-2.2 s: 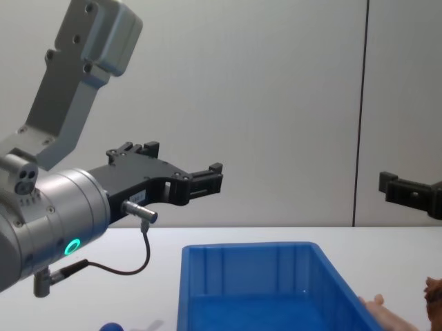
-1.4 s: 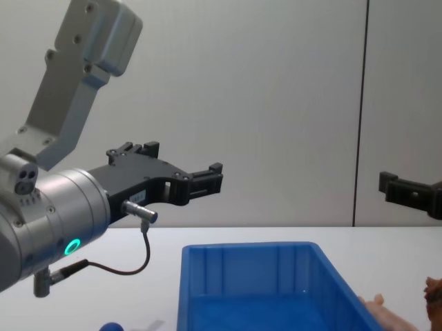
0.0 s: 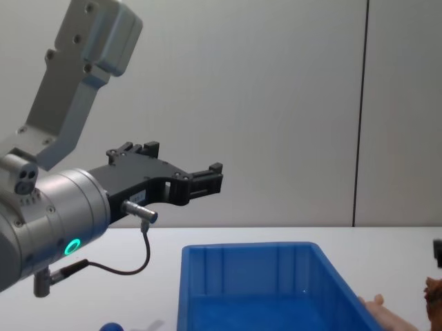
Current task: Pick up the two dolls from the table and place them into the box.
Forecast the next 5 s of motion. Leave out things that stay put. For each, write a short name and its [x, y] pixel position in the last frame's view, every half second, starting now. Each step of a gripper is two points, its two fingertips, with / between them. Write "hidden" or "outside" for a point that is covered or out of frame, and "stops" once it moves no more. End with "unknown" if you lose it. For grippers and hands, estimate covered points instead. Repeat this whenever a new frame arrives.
brown toy lion: [441, 314] [441, 314] [441, 314] [440, 308] [428, 272] [382, 224] [322, 259] [262, 295] [227, 317] stops
right gripper: [438, 253]/[441, 238] [439, 301]/[441, 287] outside outside [432, 301]/[438, 292] [386, 245]/[421, 237] [360, 242]/[406, 231] [334, 240]/[390, 224] [330, 252]/[391, 236] [357, 288]/[417, 273] [385, 324]/[441, 310]

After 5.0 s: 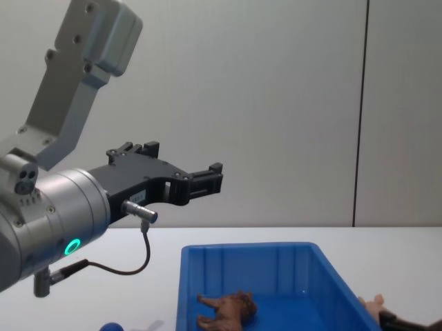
pink toy pig: [387, 322] [387, 322] [390, 322] [388, 288] [352, 225] [315, 243] [281, 282] [247, 321] stops
left gripper: [153, 150]/[217, 177] [153, 150]/[217, 177] [153, 150]/[217, 177] [153, 150]/[217, 177] [153, 150]/[217, 177] [152, 151]/[217, 178] [152, 151]/[216, 179] [152, 152]/[216, 179] [130, 182]/[194, 206] [98, 230]/[164, 251] [74, 271]/[143, 292]
right gripper: [385, 324]/[441, 310] [419, 329]/[441, 323] outside [392, 305]/[426, 294] [356, 249]/[389, 238] [355, 235]/[398, 225] [366, 236]/[420, 226] [376, 236]/[441, 227] [396, 238]/[441, 230] [403, 239]/[441, 231] [405, 240]/[441, 231]

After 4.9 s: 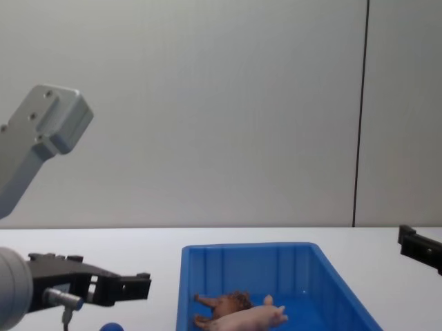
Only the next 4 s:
blue rounded toy: [112, 330] hidden hidden [112, 330] [113, 327] [132, 265] [182, 205] [225, 293] [216, 317]
left gripper: [76, 265]/[144, 286] [73, 290]/[143, 312] [82, 310]/[138, 325] [95, 329]/[130, 330] [99, 317]/[124, 325] [119, 250]/[140, 257] [169, 191]/[187, 197] [211, 163]/[246, 179] [215, 154]/[275, 177]

